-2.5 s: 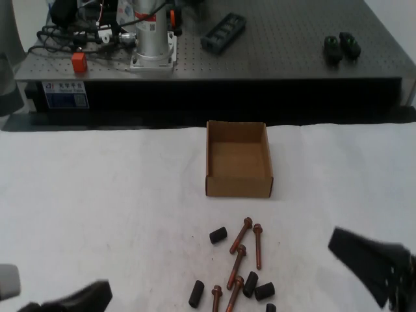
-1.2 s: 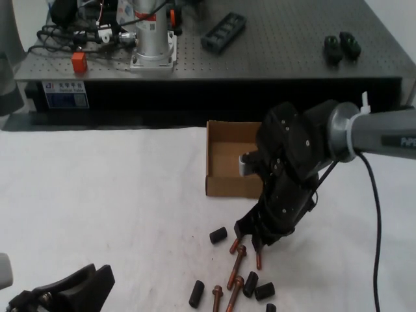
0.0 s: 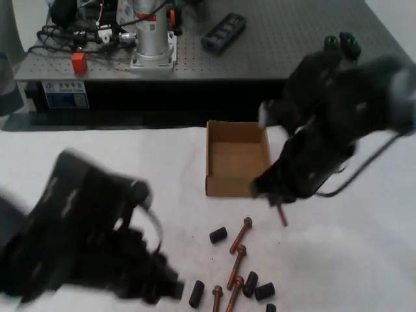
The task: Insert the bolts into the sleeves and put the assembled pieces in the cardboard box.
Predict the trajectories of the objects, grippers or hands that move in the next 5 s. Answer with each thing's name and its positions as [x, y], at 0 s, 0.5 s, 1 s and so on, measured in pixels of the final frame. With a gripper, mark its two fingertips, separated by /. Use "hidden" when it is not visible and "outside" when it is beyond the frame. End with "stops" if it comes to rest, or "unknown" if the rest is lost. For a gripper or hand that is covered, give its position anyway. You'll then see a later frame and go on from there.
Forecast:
copper bolt: [278, 203] [327, 217] [335, 222] [334, 222] [318, 197] [285, 126] [278, 147] [266, 174] [249, 177] [252, 131] [252, 161]
black sleeve: [196, 294] [196, 294] [196, 294] [197, 292] [218, 262] [264, 204] [269, 197] [263, 190] [250, 166] [252, 124] [252, 155]
left gripper: [138, 279]/[160, 286] [182, 286]/[201, 294] [189, 294]/[205, 302] [191, 297]/[202, 302] [213, 262]/[224, 269] [266, 200]/[271, 212] [272, 195]/[277, 206] [265, 186]/[271, 196] [250, 162]/[257, 169] [246, 124]/[256, 126] [246, 156]/[257, 158]
right gripper: [272, 202]/[283, 199] [321, 214]/[332, 210] [328, 219]/[339, 215] [328, 219]/[338, 215] [311, 194]/[320, 188] [279, 121]/[285, 112] [274, 138]/[281, 129] [279, 152]/[285, 142] [303, 153]/[309, 143] [364, 222]/[370, 214] [363, 249]/[370, 242]

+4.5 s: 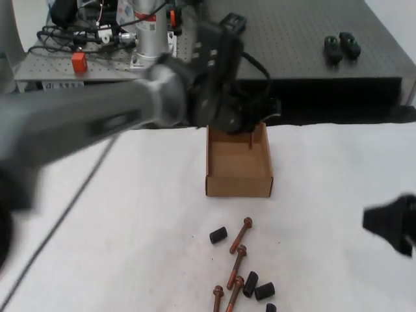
copper bolt: [252, 131] [252, 161] [258, 162] stops
black sleeve: [252, 124] [252, 155] [258, 157] stops
copper bolt: [216, 306] [216, 306] [216, 306] [216, 306] [216, 306] [216, 306] hidden hidden [215, 286] [248, 193] [251, 195]
black sleeve: [270, 310] [270, 310] [270, 310] hidden hidden hidden hidden hidden hidden [254, 285] [252, 244]
left gripper: [246, 124]/[256, 126] [246, 156]/[257, 158] [215, 92]/[236, 96] [165, 164]/[186, 170] [156, 200]/[177, 206] [194, 258]/[214, 260] [205, 310]/[225, 311] [209, 311]/[220, 311] [209, 279]/[221, 283] [250, 177]/[256, 185] [254, 178]/[259, 187]
right gripper: [364, 222]/[370, 214] [363, 249]/[370, 242] [312, 263]/[331, 263] [271, 303]/[292, 303] [263, 311]/[278, 311] [272, 311]/[285, 311] [335, 311]/[348, 311] [356, 311]/[369, 311] [322, 311]/[332, 311] [248, 296]/[254, 283] [244, 256]/[250, 244]

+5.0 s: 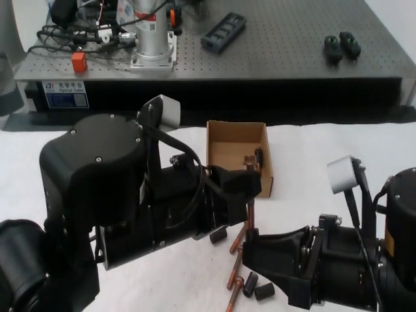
copper bolt: [251, 195] [249, 170] [248, 145] [241, 152] [237, 163] stops
black sleeve: [252, 244] [250, 196] [247, 147] [240, 148] [236, 161] stops
black sleeve: [265, 291] [265, 291] [265, 291] [265, 291] [265, 291] [265, 291] [265, 291] hidden hidden hidden [313, 271]
left gripper: [254, 178]/[259, 187] [232, 207]/[237, 220] [211, 235]/[214, 253] [200, 251]/[203, 271] [198, 256]/[201, 276] [195, 260]/[199, 280] [193, 263]/[196, 284] [192, 266]/[195, 287] [191, 268]/[194, 289] stops
right gripper: [244, 256]/[250, 244] [243, 203]/[251, 195] [242, 150]/[251, 146] [236, 145]/[250, 142] [239, 190]/[255, 186] [250, 247]/[265, 241] [261, 304]/[274, 296] [277, 283]/[289, 275] [292, 262]/[303, 255] [307, 265]/[318, 257] [308, 279]/[318, 271]

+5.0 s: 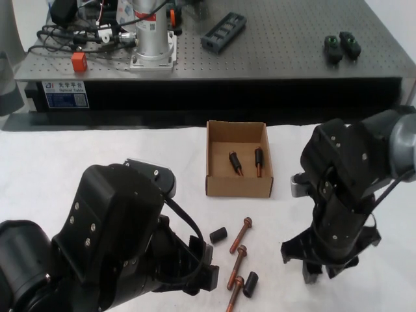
copper bolt: [241, 235] [241, 235] [241, 235] [241, 235] [241, 235] [241, 235] [239, 234] [237, 232] [248, 159] [259, 144] [261, 142]
black sleeve: [313, 271] [306, 268] [307, 267] [307, 270] [307, 259] [338, 245] [352, 253] [362, 257] [316, 249] [263, 210] [262, 191]
left gripper: [191, 269]/[194, 290] [192, 272]/[194, 292] [192, 273]/[195, 294] [197, 286]/[200, 306] [206, 281]/[220, 296] [239, 227]/[257, 236] [236, 228]/[249, 235] [235, 228]/[243, 234] [245, 149]/[254, 154] [260, 123]/[266, 132] [263, 123]/[268, 132]
right gripper: [308, 279]/[318, 271] [298, 275]/[315, 274] [300, 264]/[315, 264] [300, 271]/[314, 270] [300, 259]/[313, 258] [329, 246]/[343, 244] [343, 254]/[357, 252] [353, 259]/[367, 257] [307, 249]/[317, 240] [256, 212]/[261, 201] [254, 193]/[259, 181]

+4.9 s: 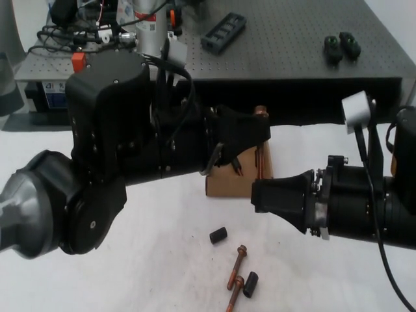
copper bolt: [236, 164] [236, 164] [236, 164] [236, 164] hidden hidden hidden hidden hidden [217, 172] [217, 172]
black sleeve: [235, 161] [235, 161] [235, 161] [235, 161] hidden hidden hidden hidden hidden [215, 169] [215, 169]
copper bolt: [261, 144] [263, 132] [285, 114] [252, 144] [252, 160] [252, 164] hidden hidden hidden hidden hidden
black sleeve: [261, 197] [263, 168] [286, 109] [251, 137] [251, 156] [252, 160] hidden hidden hidden hidden hidden
black sleeve: [218, 235] [218, 235] [218, 235] [218, 235] [218, 235] [218, 235] [218, 234] [189, 232] [153, 231] [129, 226] [128, 227]
left gripper: [263, 123]/[268, 131] [264, 122]/[270, 133] [250, 121]/[259, 133] [205, 216]/[219, 236] [210, 207]/[223, 219] [212, 216]/[225, 230] [213, 228]/[221, 239] [184, 228]/[193, 237] [149, 226]/[159, 233] [125, 222]/[135, 228] [124, 222]/[135, 229]
right gripper: [254, 198]/[259, 187] [255, 171]/[261, 159] [278, 112]/[289, 103] [246, 139]/[256, 136] [246, 135]/[261, 135] [246, 113]/[265, 112] [261, 129]/[283, 129] [256, 172]/[279, 172] [245, 219]/[268, 218] [233, 260]/[255, 258] [229, 268]/[245, 268]

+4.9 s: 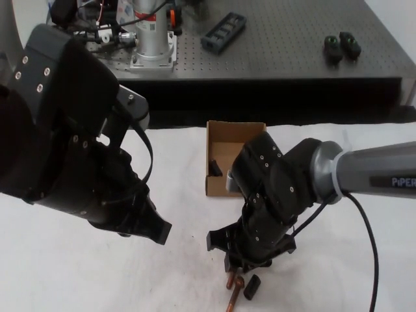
copper bolt: [235, 267] [233, 261] [257, 144] [257, 123] [231, 151] [232, 151] [231, 153] [230, 157] [226, 162] [220, 168] [223, 144]
black sleeve: [128, 227] [128, 227] [199, 210] [224, 214] [225, 222] [225, 220] [225, 219] [226, 221] [224, 206] [220, 180] [224, 137]
black sleeve: [252, 287] [264, 294] [268, 296] stops
left gripper: [124, 222]/[135, 229] [124, 222]/[135, 229] [202, 200]/[208, 208] [229, 200]/[233, 210] [231, 208]/[235, 217] [230, 206]/[234, 216] [229, 206]/[234, 217] [229, 207]/[234, 220] [227, 194]/[233, 206] [223, 171]/[229, 180] [224, 133]/[232, 139]
right gripper: [229, 269]/[247, 269] [229, 263]/[239, 261] [252, 144]/[261, 138] [251, 124]/[257, 112] [226, 151]/[232, 138] [227, 156]/[233, 143] [226, 161]/[232, 148] [225, 165]/[230, 152] [238, 161]/[244, 148] [260, 151]/[266, 139] [298, 171]/[304, 161]

